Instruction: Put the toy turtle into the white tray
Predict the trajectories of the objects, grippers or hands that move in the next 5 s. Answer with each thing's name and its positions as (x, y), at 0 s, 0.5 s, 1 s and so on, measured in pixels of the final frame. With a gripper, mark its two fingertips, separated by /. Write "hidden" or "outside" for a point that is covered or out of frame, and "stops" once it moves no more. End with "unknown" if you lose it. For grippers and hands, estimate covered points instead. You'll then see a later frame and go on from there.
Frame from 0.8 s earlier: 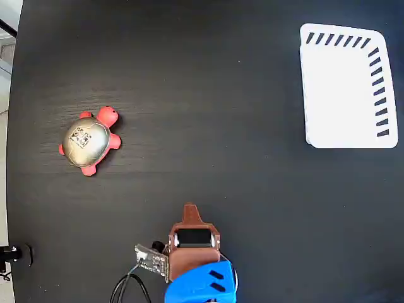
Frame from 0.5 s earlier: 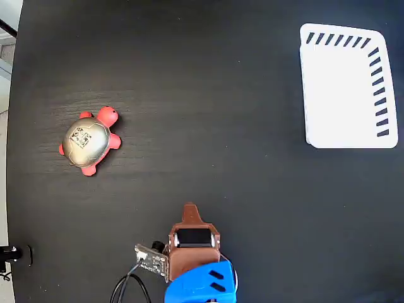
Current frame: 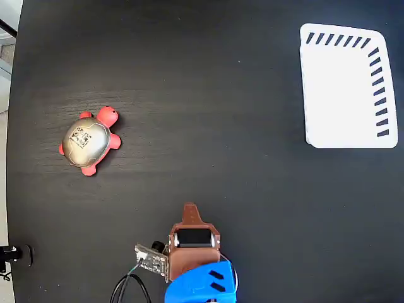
red toy turtle with gold shell: (90, 140) (90, 140) (90, 140) (90, 140) (90, 140) (90, 140) (90, 140) (90, 139) (136, 130) (192, 119) (254, 103)
brown gripper on blue arm: (190, 204)/(191, 208) (180, 202)/(181, 207) (154, 184)/(156, 191) (121, 162)/(134, 181) (88, 140)/(113, 173) (63, 122)/(96, 165) (65, 117)/(97, 158) (76, 120)/(97, 157) (130, 111)/(140, 149) (194, 99)/(192, 140) (262, 85)/(251, 123)

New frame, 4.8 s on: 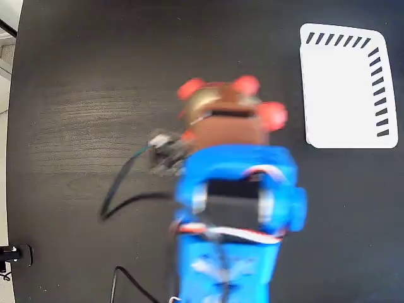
red toy turtle with gold shell: (226, 113) (296, 89) (343, 79) (348, 89) (345, 91) stops
brown gripper on blue arm: (232, 92)/(224, 134) (307, 73)/(291, 108) (357, 67)/(334, 96) (364, 76)/(338, 104) (368, 75)/(337, 106) (354, 69)/(327, 101) (287, 71)/(277, 95) (187, 113)/(186, 122) (182, 165)/(183, 171) (186, 189)/(187, 195) (188, 204)/(189, 208)

